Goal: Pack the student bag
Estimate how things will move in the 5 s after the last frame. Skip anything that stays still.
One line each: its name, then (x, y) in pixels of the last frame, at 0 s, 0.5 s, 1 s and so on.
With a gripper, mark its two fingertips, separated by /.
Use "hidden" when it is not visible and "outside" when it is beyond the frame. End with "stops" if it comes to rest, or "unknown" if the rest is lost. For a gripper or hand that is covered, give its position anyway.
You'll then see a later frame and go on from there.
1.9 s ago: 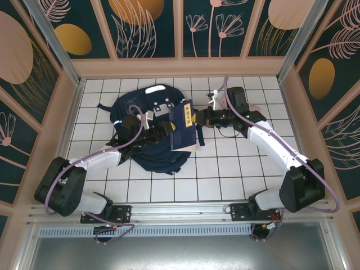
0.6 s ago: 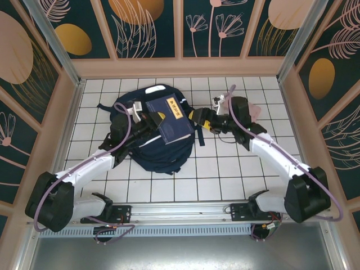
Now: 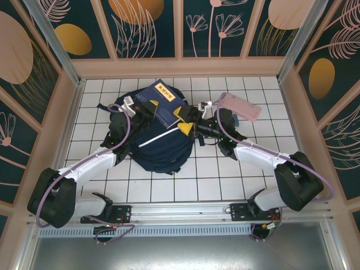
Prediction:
navy book with yellow label: (161, 104) (172, 104) (184, 104) (194, 105) (204, 110) (213, 116) (218, 117) (215, 118) (204, 126) (185, 127) hidden
navy backpack: (154, 128) (154, 128) (154, 128) (154, 128) (154, 128) (154, 128) (153, 125) (154, 123) (157, 122) (160, 122) (163, 123)
left gripper: (157, 102)/(157, 105) (163, 106)/(162, 110) (168, 109)/(167, 114) (172, 115)/(171, 120) (176, 129)/(173, 133) (180, 142)/(175, 146) (180, 146)/(177, 148) (175, 136)/(172, 138) (172, 125)/(169, 126) (170, 121)/(168, 123) (168, 120)/(166, 121)
right gripper: (174, 113)/(178, 125) (183, 111)/(186, 120) (192, 110)/(194, 115) (201, 110)/(202, 112) (210, 115)/(211, 118) (218, 120)/(219, 123) (222, 122)/(223, 125) (221, 123)/(222, 125) (214, 131)/(215, 133) (194, 131)/(196, 133) (182, 123)/(183, 126)

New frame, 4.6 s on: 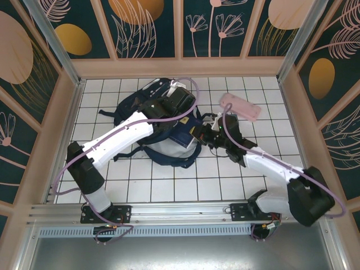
navy backpack: (160, 122) (164, 124) (164, 124) (165, 125) (168, 123) (169, 121) stops
left gripper: (169, 121)/(167, 122) (168, 120)/(165, 121) (168, 123)/(165, 124) (172, 126)/(169, 127) (181, 127)/(178, 129) (183, 119)/(177, 127) (155, 130)/(153, 137) (145, 136)/(145, 142) (143, 139)/(143, 145) (146, 141)/(146, 145) (149, 141)/(148, 144)
right gripper: (190, 130)/(191, 133) (180, 121)/(181, 124) (188, 118)/(186, 126) (196, 128)/(193, 137) (202, 146)/(201, 151) (210, 135)/(208, 142) (184, 141)/(182, 148) (163, 144)/(164, 152) (150, 144)/(154, 154) (151, 147)/(154, 154) (155, 150)/(157, 154)

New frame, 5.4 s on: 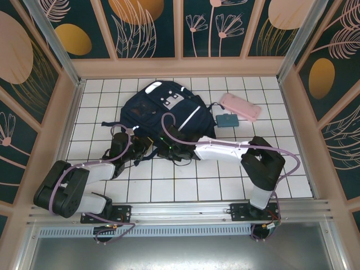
navy backpack: (169, 120) (170, 120) (169, 119) (167, 117) (161, 119) (156, 119) stops
left gripper: (151, 141)/(150, 143) (155, 141)/(154, 143) (154, 141)/(152, 143) (150, 137)/(148, 139) (139, 135)/(138, 140) (143, 145)/(141, 150) (144, 149)/(142, 153) stops
right gripper: (157, 152)/(159, 155) (172, 152)/(173, 155) (187, 154)/(188, 156) (189, 148)/(190, 152) (172, 150)/(174, 156) (159, 148)/(162, 155) (163, 148)/(166, 155) (173, 148)/(176, 155) (179, 149)/(181, 155) (167, 152)/(170, 157) (155, 155)/(158, 158)

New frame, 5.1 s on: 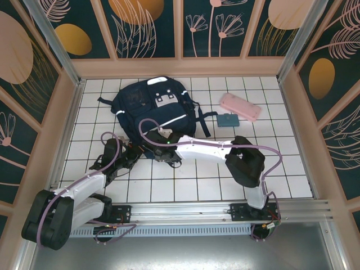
navy backpack: (156, 118) (156, 118) (156, 118) (154, 119) (151, 119) (149, 120) stops
left gripper: (142, 150)/(141, 151) (142, 150)/(140, 151) (141, 150)/(140, 151) (140, 148)/(139, 151) (138, 145)/(136, 149) (137, 143)/(135, 149) (139, 146)/(136, 152) (140, 150)/(138, 155) stops
right gripper: (153, 156)/(156, 159) (164, 154)/(167, 157) (175, 152)/(177, 155) (174, 151)/(176, 155) (164, 151)/(166, 157) (155, 151)/(159, 159) (155, 154)/(159, 161) (155, 156)/(159, 163) (168, 153)/(170, 157) (175, 142)/(177, 145) (179, 132)/(181, 134)

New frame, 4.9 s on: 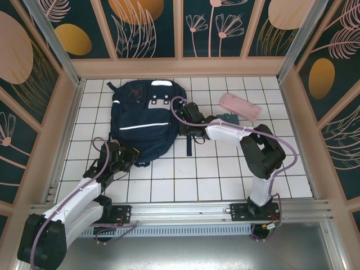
navy backpack: (147, 120) (155, 125) (161, 129) (162, 130) (162, 130) (162, 130) (162, 130) (162, 129) (163, 128) (163, 127) (164, 125)
left gripper: (138, 151)/(137, 155) (138, 144)/(136, 149) (141, 133)/(139, 139) (148, 129)/(145, 136) (156, 130)/(153, 137) (164, 130)/(161, 138) (166, 127)/(161, 132) (168, 124)/(161, 128) (167, 124)/(163, 127) (167, 123)/(164, 126) (168, 126)/(165, 129)
right gripper: (179, 132)/(181, 134) (187, 140)/(188, 143) (191, 134)/(193, 139) (191, 127)/(193, 133) (190, 127)/(193, 133) (190, 127)/(193, 133) (190, 130)/(193, 135) (189, 135)/(192, 140) (187, 142)/(189, 147) (184, 150)/(187, 154) (185, 151)/(187, 155)

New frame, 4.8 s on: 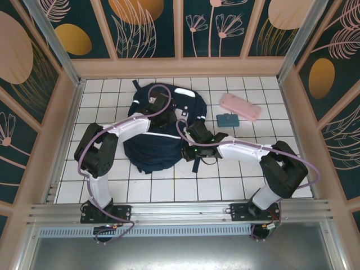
navy backpack: (164, 126) (165, 123) (166, 120) (167, 119) (167, 118) (167, 118) (168, 118) (169, 118) (169, 120) stops
left gripper: (167, 123)/(165, 125) (169, 131)/(165, 134) (170, 140)/(165, 143) (171, 144)/(166, 147) (170, 141)/(166, 144) (170, 138)/(167, 140) (171, 134)/(169, 135) (172, 130)/(170, 131) (171, 131)/(168, 134) (173, 132)/(169, 138) (174, 137)/(171, 144)
right gripper: (183, 154)/(185, 159) (188, 146)/(189, 150) (192, 139)/(194, 142) (193, 135)/(195, 138) (188, 137)/(191, 142) (183, 139)/(187, 147) (187, 135)/(190, 143) (194, 123)/(199, 131) (186, 116)/(195, 127) (179, 118)/(187, 128) (176, 116)/(183, 125)

